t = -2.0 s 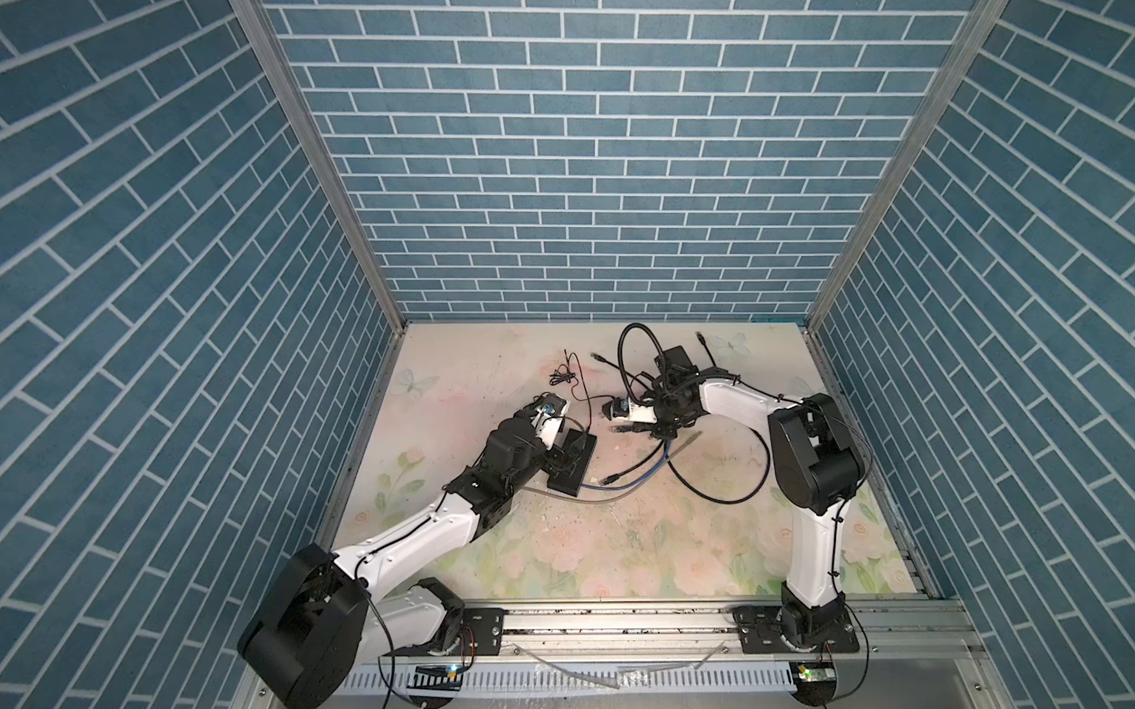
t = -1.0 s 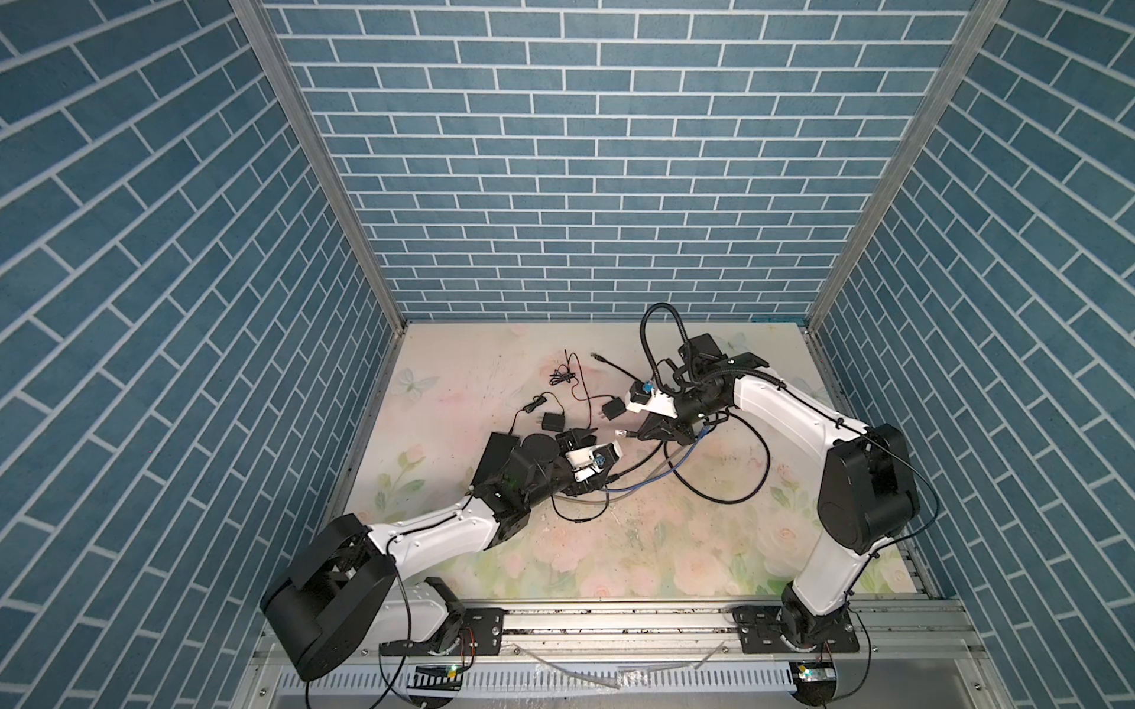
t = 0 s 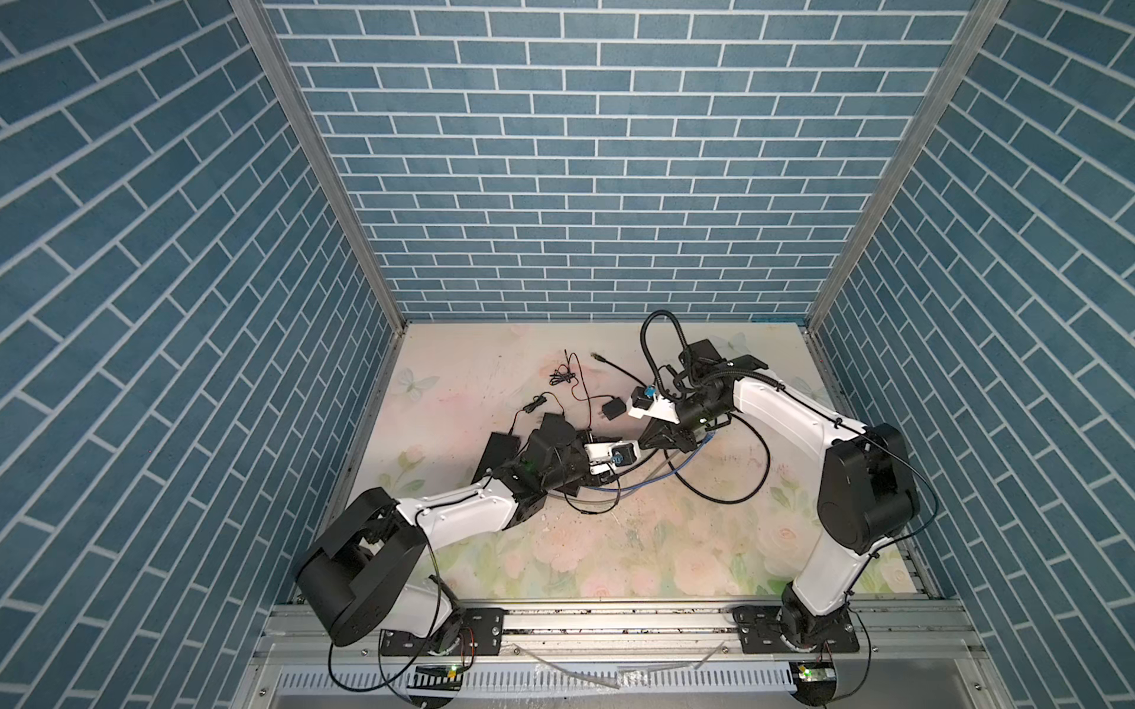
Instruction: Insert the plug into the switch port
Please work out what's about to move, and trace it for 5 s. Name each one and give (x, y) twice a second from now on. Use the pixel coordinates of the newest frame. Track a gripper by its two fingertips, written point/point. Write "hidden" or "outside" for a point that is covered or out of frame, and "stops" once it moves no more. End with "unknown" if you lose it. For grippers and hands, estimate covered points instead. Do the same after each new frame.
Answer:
robot's left gripper: (621, 439)/(623, 447) (622, 442)/(624, 448) (621, 447)/(622, 453) (621, 446)/(623, 452) (621, 447)/(623, 453) (617, 441)/(623, 459) (571, 414)/(603, 447) (548, 432)/(581, 445) (563, 438)/(592, 446) stops
robot's right gripper: (641, 447)/(641, 446) (641, 458)/(640, 447) (639, 454)/(637, 435) (633, 452)/(631, 436) (628, 455)/(627, 443) (629, 452)/(629, 448) (628, 454)/(629, 450) (616, 451)/(617, 448) stops

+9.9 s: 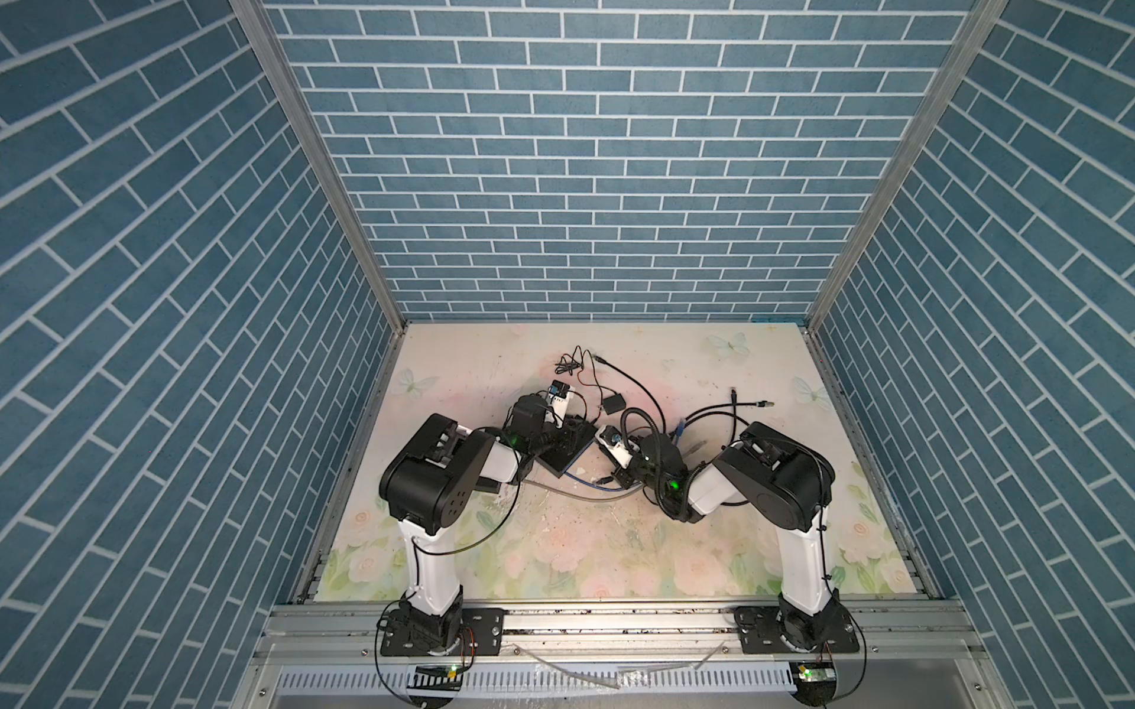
black network switch: (566, 445) (568, 445) (570, 446) (575, 454) (580, 463) (580, 471) (577, 474) stops
robot's left gripper: (578, 424)/(592, 429) (577, 421)/(590, 426) (577, 423)/(590, 427) (583, 430)/(597, 434) (591, 439)/(604, 442) (595, 443)/(608, 447) (581, 445)/(602, 450) stops
robot's right gripper: (598, 449)/(601, 446) (598, 447)/(600, 444) (602, 451)/(605, 448) (610, 459)/(613, 456) (618, 468)/(620, 465) (619, 479)/(621, 475) (616, 470)/(618, 466) (611, 465)/(613, 462) (614, 478)/(616, 474) (610, 473)/(612, 469) (605, 473)/(607, 470)

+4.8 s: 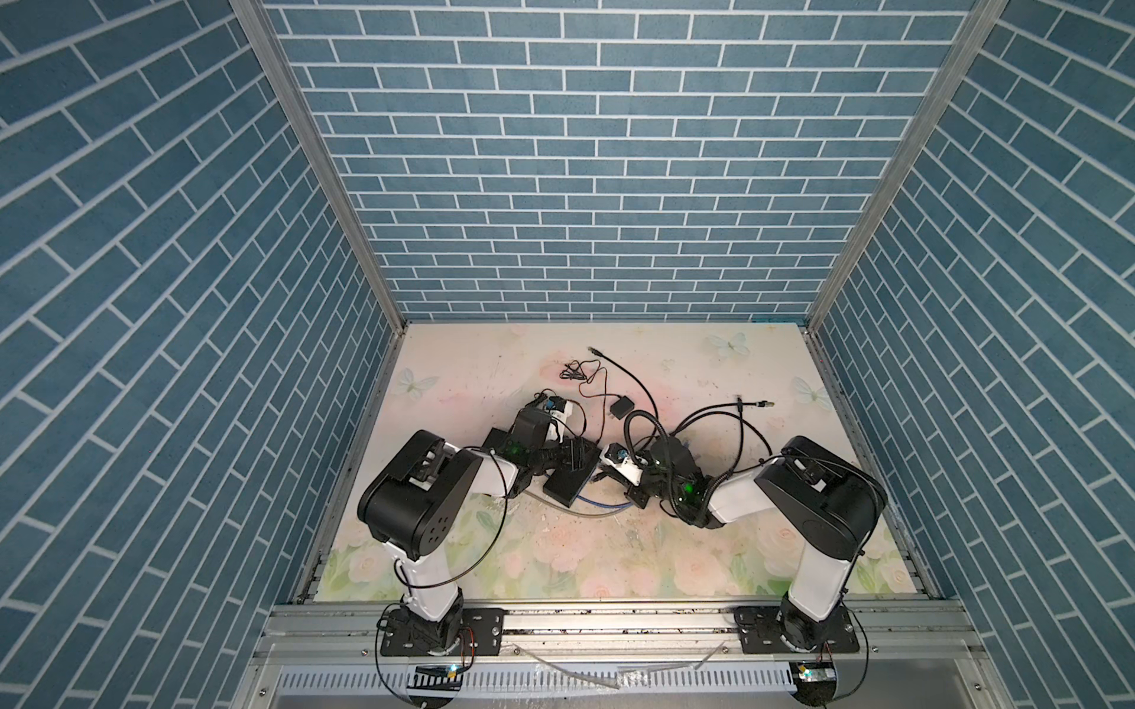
robot's left gripper: (576, 446)/(596, 448) (572, 444)/(593, 445) (569, 442)/(588, 441) (568, 440)/(587, 440) (569, 440)/(588, 441) (569, 438)/(588, 439) (566, 434)/(587, 437) (568, 439)/(591, 442) (574, 440)/(598, 445) (572, 428)/(597, 435) (563, 419)/(590, 427)
robot's right gripper: (608, 473)/(610, 469) (602, 470)/(604, 466) (599, 466)/(601, 463) (595, 463)/(597, 460) (594, 464)/(596, 461) (591, 461)/(593, 458) (590, 459)/(592, 456) (591, 458)/(596, 450) (607, 439)/(617, 428) (624, 436)/(634, 425) (631, 432)/(642, 421)

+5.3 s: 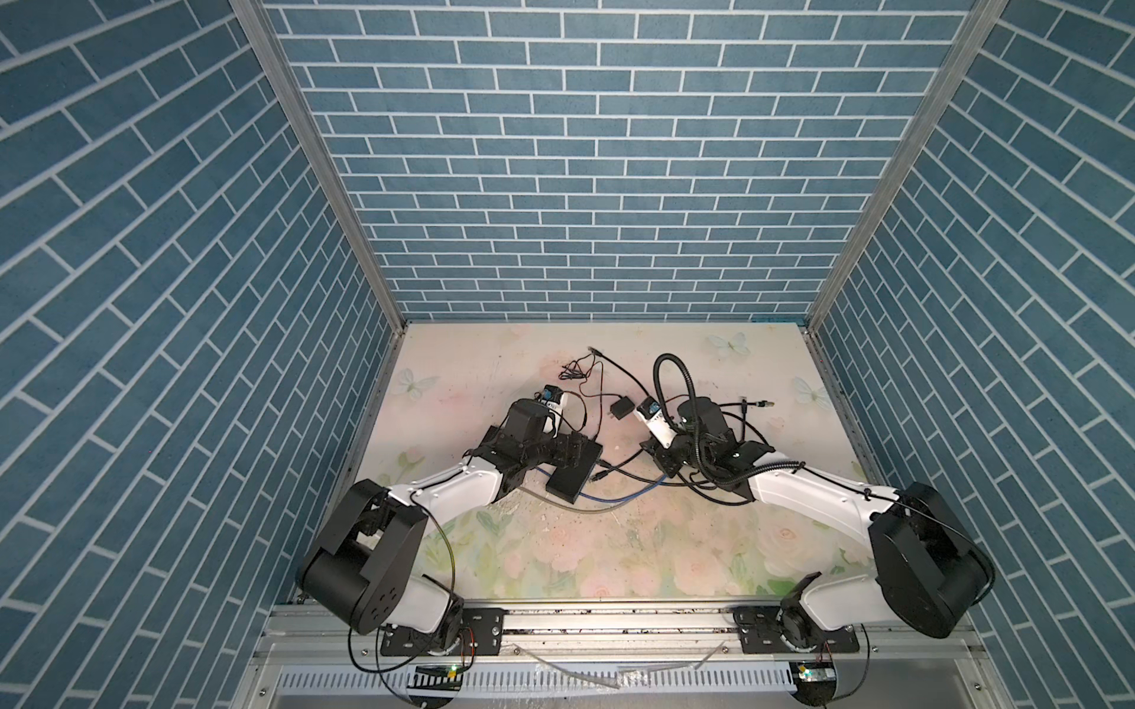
black ethernet cable: (638, 417) (638, 417) (638, 417) (638, 417) (638, 417) (640, 417) (642, 418) (653, 409) (661, 409) (657, 411) (652, 414)
robot's left gripper: (556, 431)/(586, 439) (555, 436)/(585, 444) (553, 441)/(583, 449) (550, 451)/(581, 460) (549, 450)/(581, 460) (548, 450)/(580, 459) (547, 451)/(579, 461) (543, 450)/(576, 460) (543, 450)/(575, 461) (558, 453)/(594, 471) (559, 452)/(595, 471)
robot's right gripper: (642, 445)/(651, 435) (656, 452)/(664, 444) (672, 437)/(680, 428) (656, 456)/(658, 444) (642, 458)/(641, 444) (636, 457)/(632, 444) (635, 461)/(635, 461) (654, 453)/(654, 452) (667, 444)/(667, 443) (650, 455)/(650, 455) (644, 456)/(644, 456)

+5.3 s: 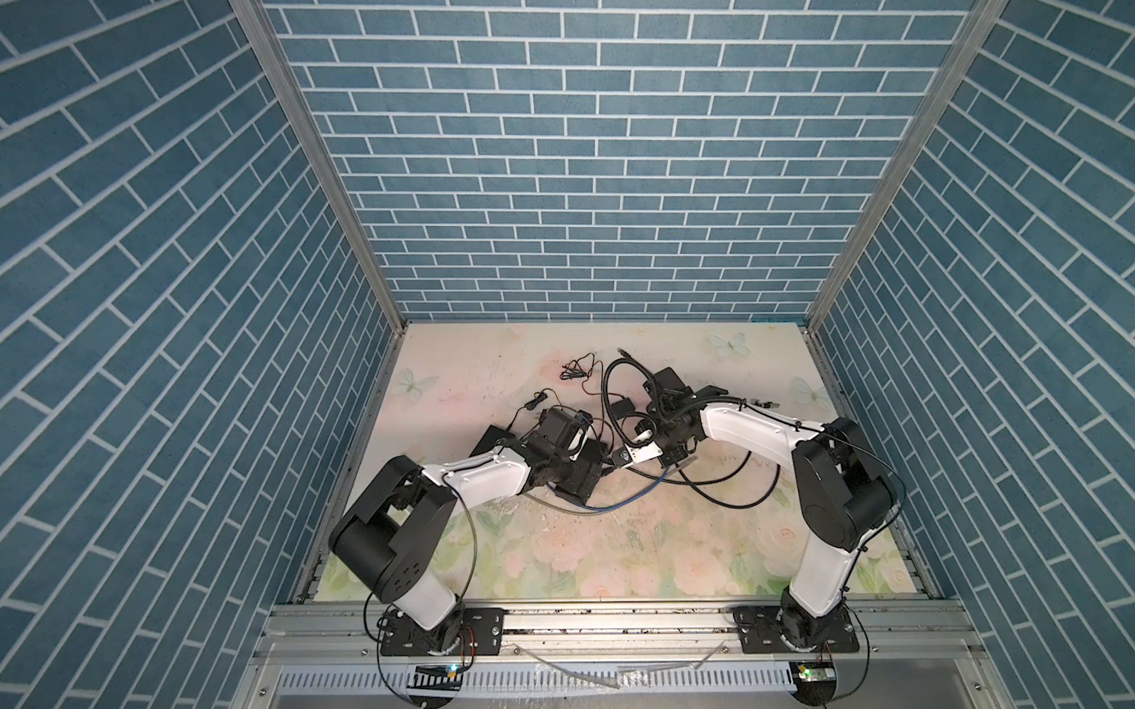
robot's left gripper: (562, 460)/(598, 479) (569, 467)/(594, 479) (561, 462)/(587, 473) (558, 463)/(586, 473) (559, 452)/(596, 468) (567, 443)/(597, 474) (586, 440)/(606, 474) (597, 449)/(608, 474) (601, 455)/(608, 471) (607, 471)/(609, 476) (606, 473)/(607, 479)
robot's right gripper: (643, 456)/(643, 456) (642, 454)/(642, 454) (649, 459)/(649, 459) (653, 432)/(653, 431) (654, 435)/(654, 434) (654, 455)/(654, 454) (653, 461)/(652, 461) stops

